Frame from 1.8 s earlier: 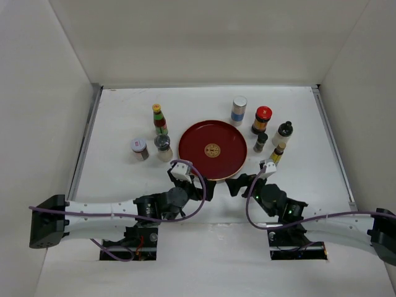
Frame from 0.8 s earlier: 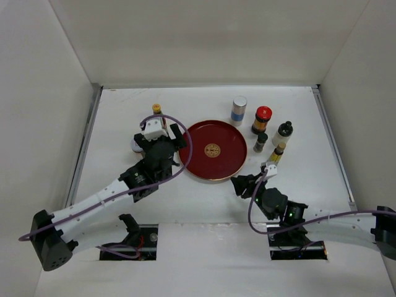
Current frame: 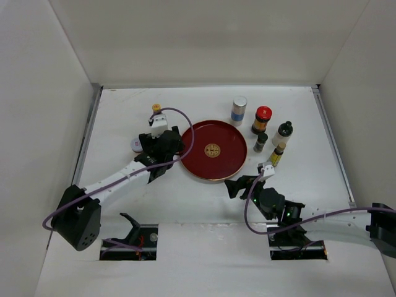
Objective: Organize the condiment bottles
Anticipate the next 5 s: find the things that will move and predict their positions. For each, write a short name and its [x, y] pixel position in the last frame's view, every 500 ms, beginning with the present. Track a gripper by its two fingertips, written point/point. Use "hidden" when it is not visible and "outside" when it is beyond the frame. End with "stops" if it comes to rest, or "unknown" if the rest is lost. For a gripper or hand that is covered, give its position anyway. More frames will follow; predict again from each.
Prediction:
glass shaker with dark cap: hidden hidden [189, 126] [197, 125] [206, 123] stops
yellow-capped sauce bottle with green label: [160, 120] [160, 120] [160, 120] [160, 120] [160, 120] hidden hidden hidden [184, 121] hidden [197, 128]
robot's left gripper: [151, 145]/[173, 140] [155, 141]/[169, 138] [170, 122]/[185, 120] [198, 118]/[212, 118] [198, 114]/[219, 115] [153, 102]/[174, 97] [149, 114]/[167, 110] [154, 112]/[162, 111] [161, 108]/[170, 107] [191, 114]/[199, 115] [191, 116]/[205, 117]

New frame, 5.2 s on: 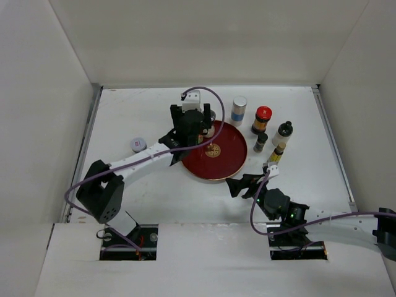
short jar with white lid: [140, 149] hidden hidden hidden hidden hidden hidden [195, 149] stops
robot's left gripper: [183, 114]/[204, 113] [135, 137]/[157, 128] [128, 149]/[147, 140] [131, 147]/[147, 139] [143, 139]/[157, 135] [182, 137]/[196, 136] [188, 144]/[202, 144] [173, 128]/[195, 125] [152, 133]/[160, 129] [158, 138]/[167, 135] [159, 137]/[167, 134]
robot's right gripper: [226, 178]/[242, 174] [226, 178]/[242, 175] [226, 179]/[242, 175] [226, 179]/[242, 175] [226, 178]/[242, 174] [227, 177]/[242, 174] [236, 174]/[238, 174] [241, 142]/[244, 142] [239, 93]/[258, 97] [233, 105]/[251, 106] [235, 102]/[248, 102]

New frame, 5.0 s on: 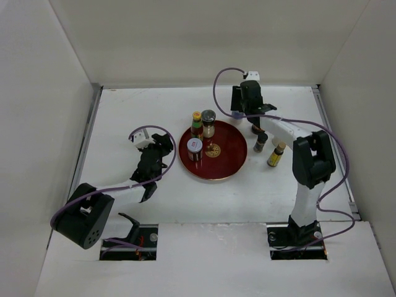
white canister with blue label: [238, 109] [227, 115] [225, 124] [225, 124] [225, 124] [225, 124] [225, 124] [225, 124] [225, 124] hidden [225, 124]
dark jar with red lid: [262, 120] [262, 120] [262, 120] [262, 120] [262, 120] [259, 118] [255, 117] [235, 141] [218, 142] stops
robot's left gripper: [159, 137]/[167, 134] [158, 137]/[167, 134] [158, 137]/[167, 134] [159, 137]/[167, 134] [159, 138]/[167, 134] [159, 138]/[167, 134] [158, 138]/[167, 134] [155, 139]/[169, 133] [139, 124]/[156, 113] [130, 127]/[145, 114] [131, 125]/[147, 111]
robot's right gripper: [235, 102]/[248, 102] [226, 110]/[240, 109] [216, 117]/[234, 115] [254, 95]/[275, 99] [252, 111]/[271, 114] [254, 111]/[269, 114] [253, 105]/[269, 108] [227, 137]/[243, 136] [209, 136]/[225, 133] [217, 124]/[239, 122] [265, 137]/[288, 144]

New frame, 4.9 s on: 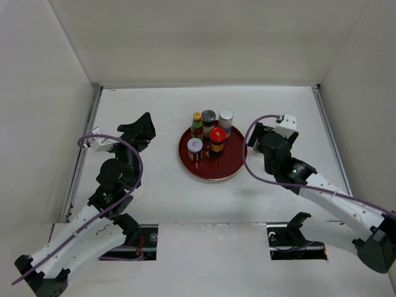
small bottle with yellow label: hidden [277, 155] [275, 154] [265, 155] [241, 158] [214, 161] stops
robot's left gripper: [133, 126]/[148, 112] [131, 140]/[148, 126] [131, 147]/[147, 133] [139, 147]/[156, 136] [143, 149]/[159, 138] stops
robot's right gripper: [255, 131]/[278, 137] [271, 139]/[292, 146] [274, 139]/[287, 145] [278, 144]/[285, 147] [241, 144]/[248, 144] [210, 150]/[217, 149] [204, 144]/[222, 141] [253, 129]/[272, 135] [258, 137]/[267, 140] [255, 126]/[264, 129] [231, 128]/[241, 129]

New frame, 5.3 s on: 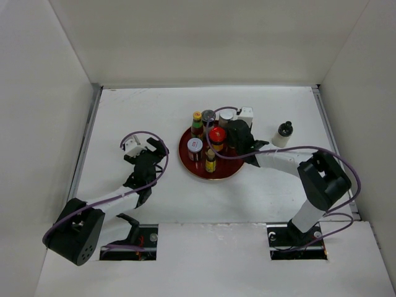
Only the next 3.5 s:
white bottle with black cap: [283, 134] [283, 134] hidden hidden hidden [231, 155] stops
robot's right gripper: [230, 134]/[240, 134] [246, 118]/[265, 123] [277, 126]/[296, 134] [272, 134]/[285, 139] [238, 148]/[252, 149] [225, 152]/[239, 151] [238, 134]/[259, 138] [278, 139]/[294, 152]

